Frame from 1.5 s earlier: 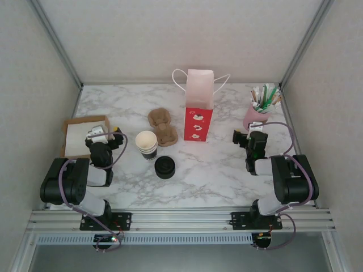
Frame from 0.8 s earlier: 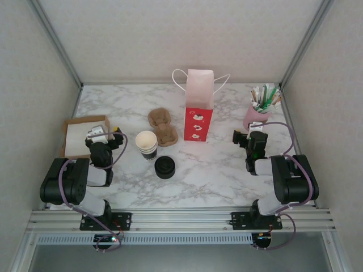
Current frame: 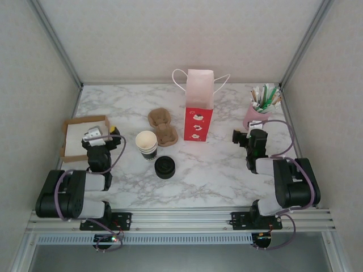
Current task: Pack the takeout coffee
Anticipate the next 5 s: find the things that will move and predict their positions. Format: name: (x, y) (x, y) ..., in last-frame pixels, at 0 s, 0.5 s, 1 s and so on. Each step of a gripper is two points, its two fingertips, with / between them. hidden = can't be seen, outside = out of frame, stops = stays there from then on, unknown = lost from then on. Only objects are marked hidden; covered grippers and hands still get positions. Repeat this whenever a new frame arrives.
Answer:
robot's left gripper: (91, 133)/(111, 127) (82, 121)/(100, 111) (95, 122)/(109, 111) (111, 135)/(124, 125) (129, 142)/(139, 138) (133, 140)/(144, 138) (129, 139)/(135, 137) (132, 141)/(136, 140) (135, 141)/(135, 141) (135, 139)/(135, 139) (135, 137)/(135, 137)
robot's right gripper: (238, 130)/(257, 132) (248, 114)/(270, 118) (244, 129)/(263, 135) (238, 139)/(254, 148) (217, 147)/(230, 151) (198, 159)/(213, 157) (195, 159)/(208, 156) (193, 160)/(207, 156) (192, 159)/(206, 156) (192, 159)/(206, 156) (188, 155)/(201, 153)

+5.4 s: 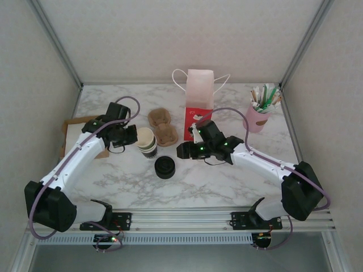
green paper cup: (145, 139) (157, 136) (176, 143) (196, 158) (204, 165) stops
robot's left gripper: (133, 138)/(133, 138) (134, 124)/(134, 124) (162, 139)/(162, 139) (187, 155)/(188, 155) (195, 159)/(195, 159) (191, 157)/(203, 159) (165, 140)/(185, 140) (133, 148)/(152, 142) (124, 160)/(139, 149) (125, 169)/(135, 157) (126, 171)/(134, 158)
robot's right gripper: (178, 153)/(187, 153) (187, 148)/(199, 147) (219, 141)/(241, 144) (233, 146)/(254, 153) (232, 148)/(253, 155) (232, 149)/(253, 156) (224, 146)/(246, 149) (188, 152)/(208, 146) (165, 158)/(184, 149) (158, 167)/(174, 156) (155, 167)/(170, 157)

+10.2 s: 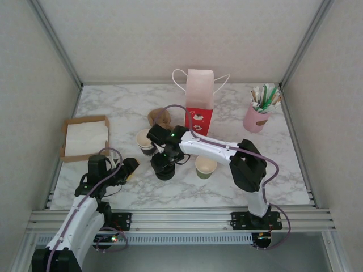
black cup lid: (165, 164) (171, 157) (201, 152) (213, 162) (210, 163) (206, 162) stops
robot's left gripper: (133, 171)/(138, 163) (133, 168)/(141, 158) (143, 156)/(156, 149) (158, 151)/(174, 146) (155, 146)/(171, 142) stops
robot's right gripper: (159, 168)/(172, 161) (163, 160)/(177, 152) (195, 155)/(211, 149) (207, 162)/(223, 158) (202, 163)/(218, 158) (199, 161)/(214, 156) (199, 164)/(215, 158) stops

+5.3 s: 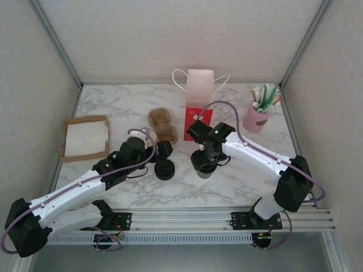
robot's left gripper: (153, 148)/(170, 144) (153, 148)/(170, 144) (153, 148)/(170, 144) (159, 150)/(174, 148) (183, 155)/(188, 155) (192, 157)/(195, 157) (192, 159)/(194, 158) (192, 160)/(195, 159) (192, 159)/(195, 158) (192, 160)/(195, 159) (188, 162)/(193, 161)
robot's right gripper: (199, 165)/(215, 159) (199, 165)/(214, 159) (199, 166)/(214, 160) (197, 165)/(216, 159) (215, 155)/(222, 155) (219, 157)/(219, 157) (217, 157)/(217, 157) stops

